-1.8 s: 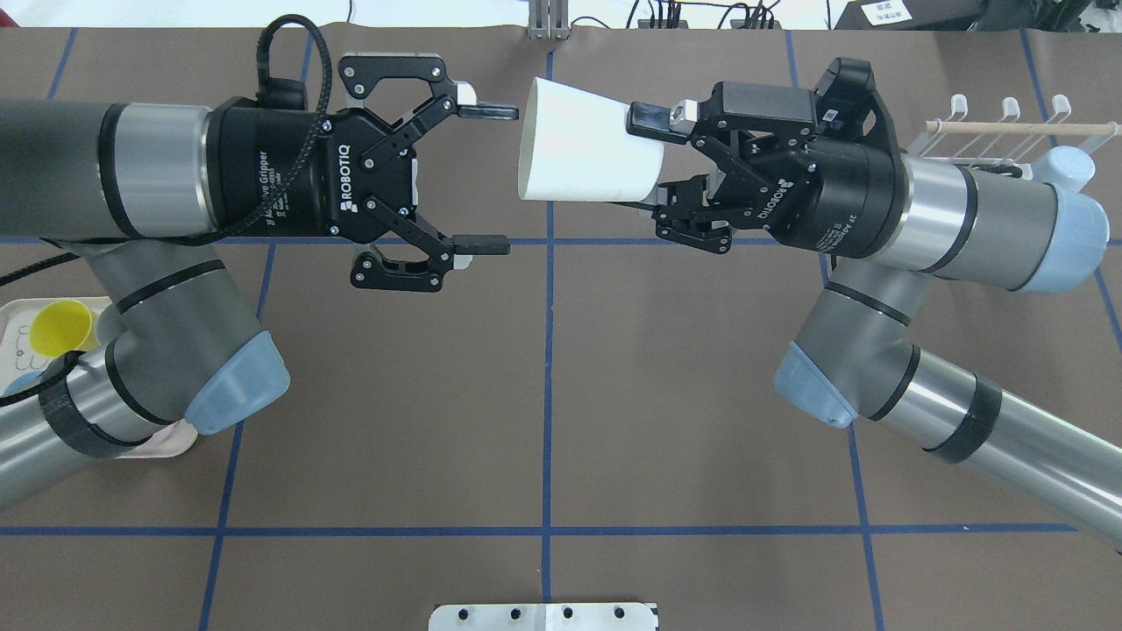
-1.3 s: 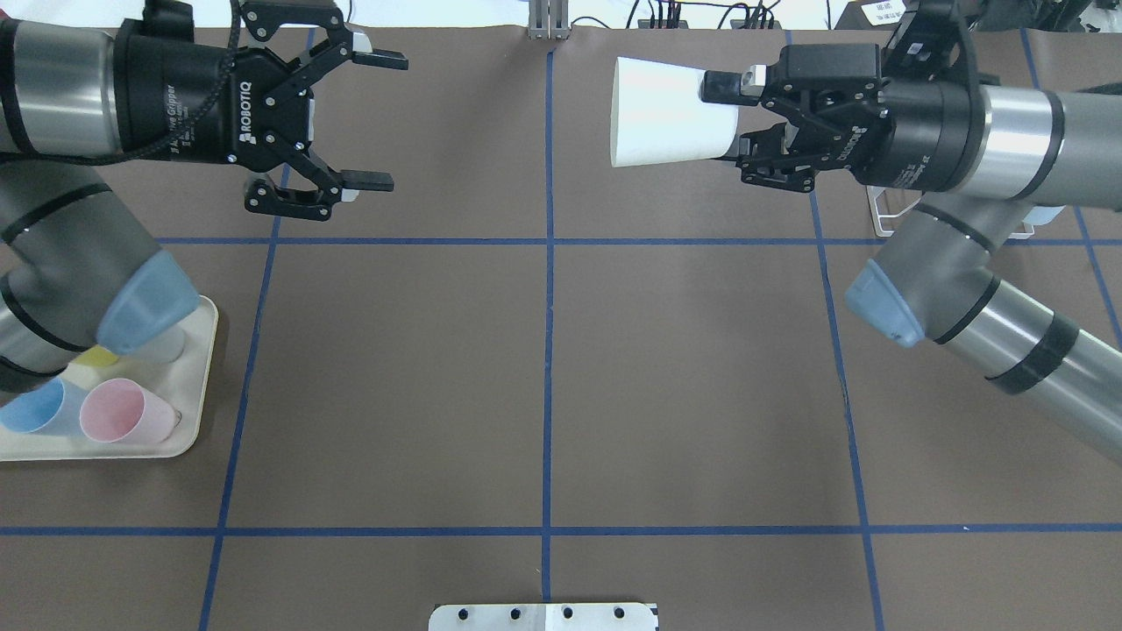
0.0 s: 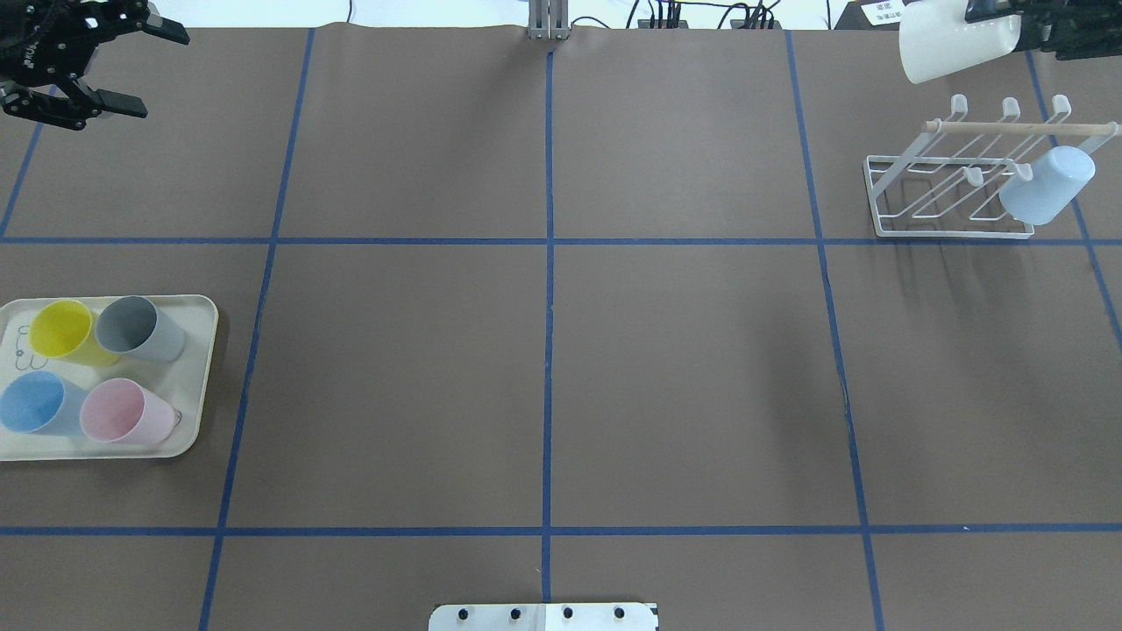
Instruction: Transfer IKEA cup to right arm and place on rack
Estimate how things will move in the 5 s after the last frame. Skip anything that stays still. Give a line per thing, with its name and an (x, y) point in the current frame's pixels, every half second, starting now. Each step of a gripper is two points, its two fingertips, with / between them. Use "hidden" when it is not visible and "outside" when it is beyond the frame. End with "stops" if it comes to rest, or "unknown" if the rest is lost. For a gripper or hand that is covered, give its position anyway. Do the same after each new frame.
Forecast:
white cup: (955, 37) (1019, 92) (1081, 146) (1079, 164) (1055, 153) (1049, 156) (1044, 158) (1030, 163) (1012, 172) (1001, 189) (999, 186)
robot's left gripper: (146, 104)/(183, 37) (128, 111)/(167, 45) (119, 121)/(157, 56) (112, 128)/(150, 63) (110, 131)/(148, 66) (111, 132)/(149, 67) (112, 133)/(150, 68) (112, 132)/(150, 68) (113, 133)/(151, 68) (113, 132)/(151, 68) (74, 150)/(118, 96)
robot's right gripper: (969, 15)/(994, 42) (1022, 52)/(1066, 65) (1089, 132)/outside (1084, 159)/outside (1043, 142)/(1090, 137) (1034, 147)/(1080, 141) (1033, 148)/(1079, 141) (1022, 149)/(1068, 142) (1006, 158)/(1050, 151) (999, 153)/(1059, 142) (1011, 131)/(1074, 119)

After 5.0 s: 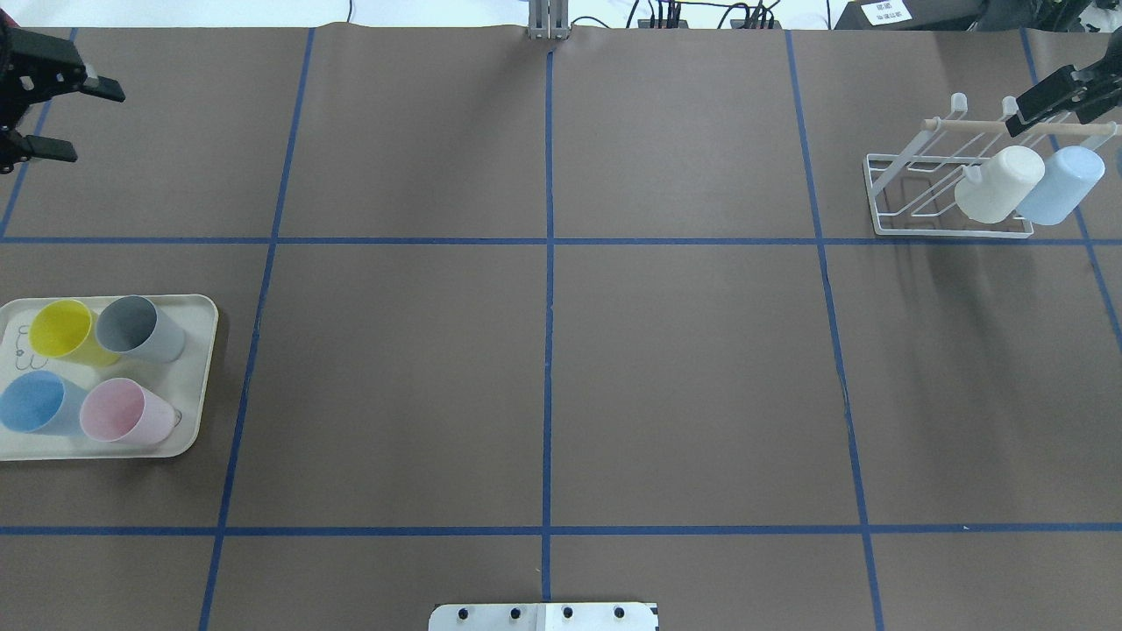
light blue cup: (46, 407) (46, 407) (46, 407) (46, 407) (46, 407) (46, 408) (49, 413) (50, 418) (24, 426) (5, 393) (56, 278)
robot's left gripper: (73, 151)/(117, 97) outside/(5, 191) outside outside/(42, 350) outside/(42, 378) outside/(38, 396) outside/(39, 407) (23, 417)/(26, 417) outside outside outside
robot's right gripper: (1011, 131)/(1075, 119) (1019, 128)/(1086, 116) (1014, 130)/(1081, 119) (1001, 138)/(1067, 126) (996, 140)/(1061, 128) (994, 141)/(1059, 128) (993, 140)/(1058, 128) (989, 135)/(1055, 124) (987, 133)/(1053, 123) (968, 137)/(1033, 125) (916, 113)/(979, 116)

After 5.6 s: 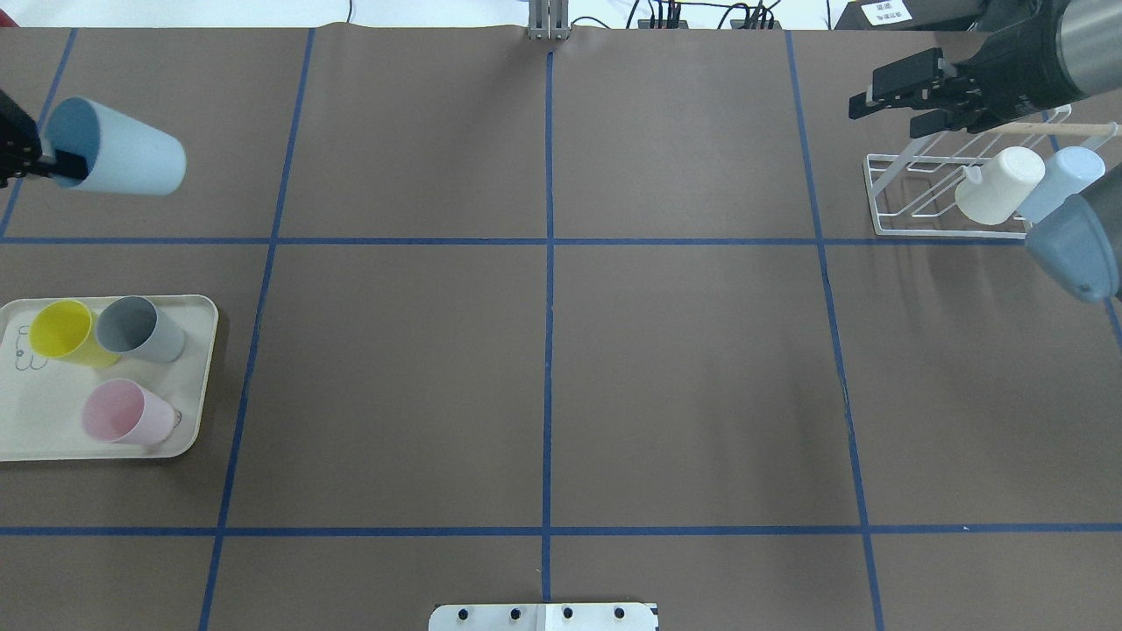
light blue cup: (114, 149) (243, 103) (350, 134) (410, 148) (442, 141) (469, 144) (496, 153) (526, 157) (546, 154) (554, 150) (562, 151)
robot's left gripper: (84, 173)/(85, 171) (222, 130)/(223, 128) (328, 171)/(329, 169) (396, 201)/(397, 198) (424, 186)/(424, 183) (442, 198)/(442, 194) (477, 210)/(477, 206) (499, 224)/(499, 220) (524, 213)/(524, 209) (531, 210)/(531, 205) (539, 213)/(539, 209)
robot's right gripper: (853, 112)/(909, 128) (791, 133)/(841, 154) (751, 144)/(793, 172) (719, 128)/(748, 179) (670, 126)/(678, 199) (650, 130)/(642, 209) (631, 142)/(617, 219) (613, 131)/(599, 215) (608, 131)/(595, 213) stops

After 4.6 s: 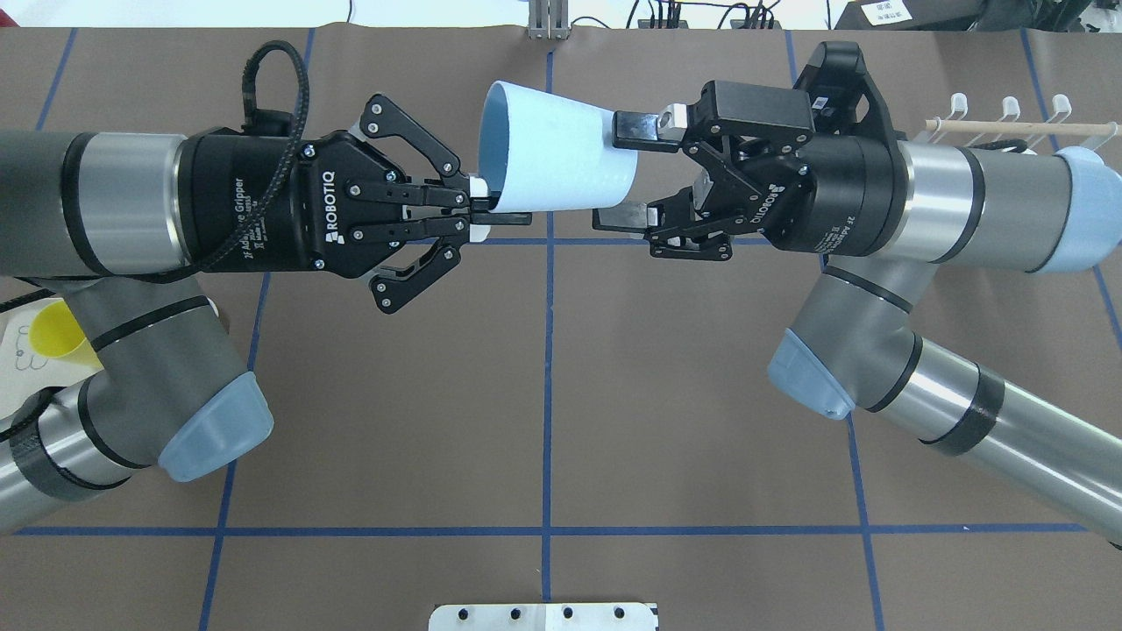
light blue cup: (556, 149) (563, 151) (568, 154) (571, 158) (577, 160) (592, 158) (612, 158) (642, 164) (724, 114) (809, 102) (898, 127)
robot's left gripper: (532, 210)/(532, 205) (541, 213)/(541, 209) (546, 214)/(546, 210) (547, 219)/(548, 213) (535, 262)/(538, 170) (485, 229)/(482, 95) (392, 176)/(398, 62) (286, 147)/(312, 61) (214, 131)/(260, 69) (128, 126)/(192, 86) (62, 141)/(134, 114)
robot's right gripper: (613, 134)/(594, 210) (614, 128)/(593, 206) (613, 129)/(592, 205) (606, 137)/(589, 200) (616, 144)/(596, 202) (628, 140)/(607, 198) (642, 144)/(630, 190) (658, 151)/(668, 179) (727, 101)/(752, 122) (814, 84)/(847, 103) (884, 108)/(931, 119)

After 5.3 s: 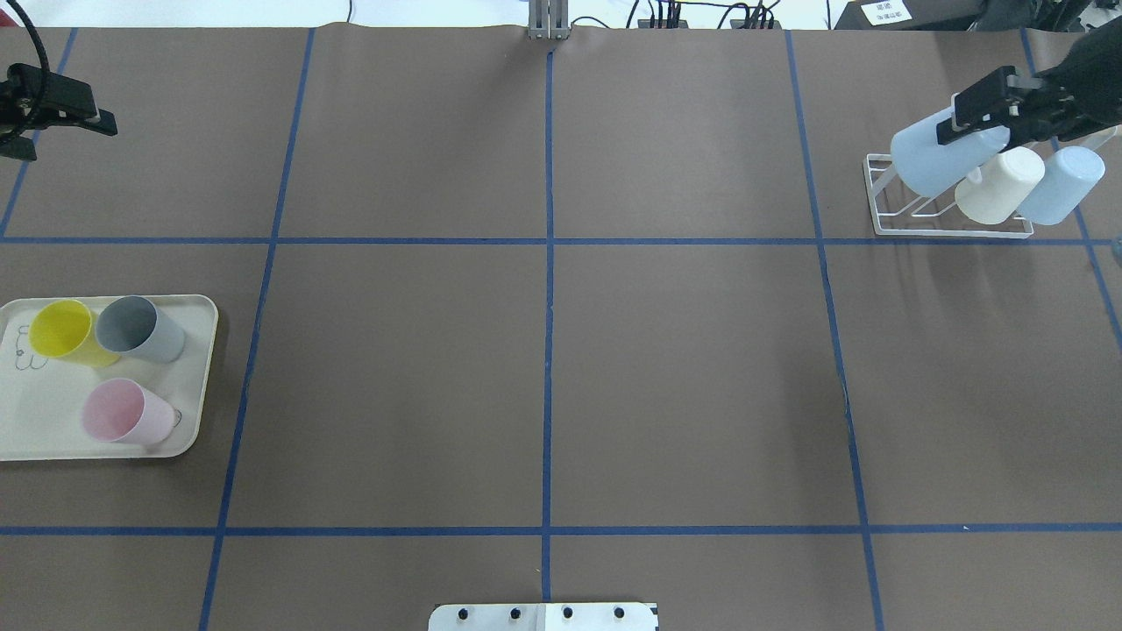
light blue cup: (948, 149) (983, 164) (994, 160) (995, 155) (988, 154) (981, 160) (975, 175) (969, 179) (958, 185) stops
robot's left gripper: (36, 150)/(110, 126) (19, 166)/(94, 143) (13, 174)/(88, 151) (13, 175)/(88, 151) (13, 174)/(88, 150) (13, 174)/(88, 150) (14, 174)/(89, 149) (15, 172)/(90, 148) (15, 171)/(90, 146) (10, 174)/(86, 150) outside/(39, 219)
robot's right gripper: (940, 138)/(991, 144) (1005, 174)/(1057, 174) (1006, 161)/(1059, 155) (982, 147)/(1036, 137) (974, 144)/(1027, 133) (969, 151)/(1021, 139) (961, 168)/(1012, 156) (958, 176)/(1008, 164) (940, 171)/(1003, 155) (936, 156)/(1003, 138) (941, 142)/(1011, 125)

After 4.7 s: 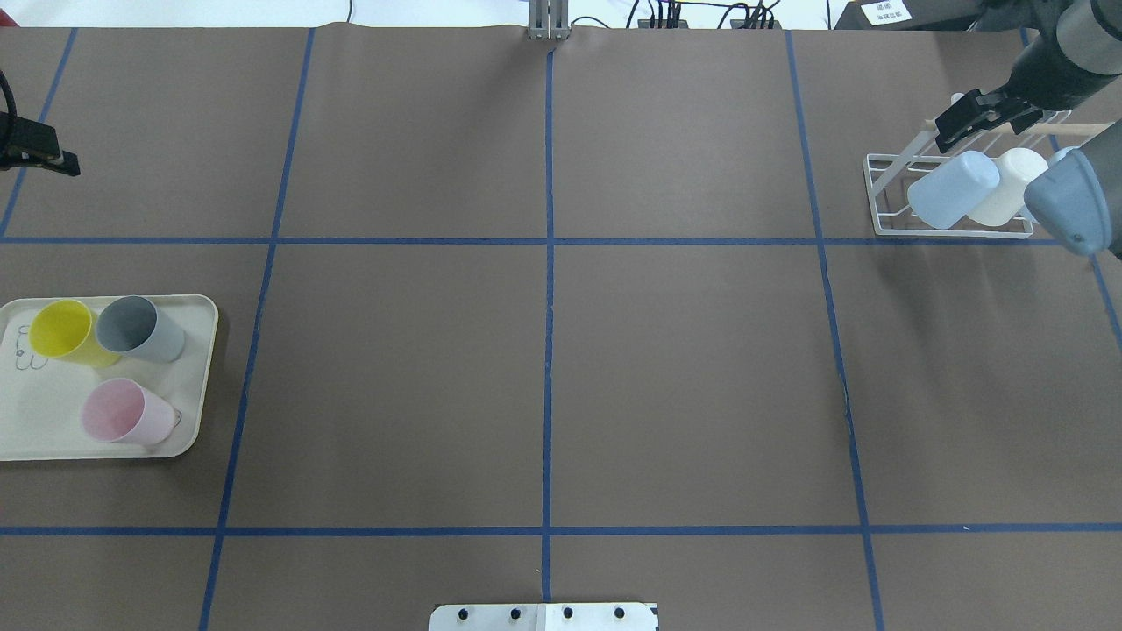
pink cup: (128, 414) (128, 414) (128, 414) (128, 414) (128, 414) (128, 414) (128, 414) (128, 414) (131, 424) (190, 378) (252, 328)
robot's left gripper: outside/(73, 168) outside/(17, 257) outside/(55, 275) (37, 346)/(113, 338) (42, 394)/(118, 389) (37, 406)/(114, 402) (50, 411)/(116, 408) (72, 419)/(112, 418) (97, 424)/(100, 423) (88, 427)/(90, 427) (181, 353)/(183, 353)
robot's right gripper: (941, 148)/(1009, 130) (939, 141)/(1010, 124) (937, 145)/(1006, 129) (932, 150)/(1001, 134) (928, 153)/(997, 137) (928, 155)/(997, 139) (928, 155)/(996, 139) (927, 155)/(996, 139) (927, 154)/(995, 137) (922, 152)/(991, 135) (880, 152)/(948, 137)

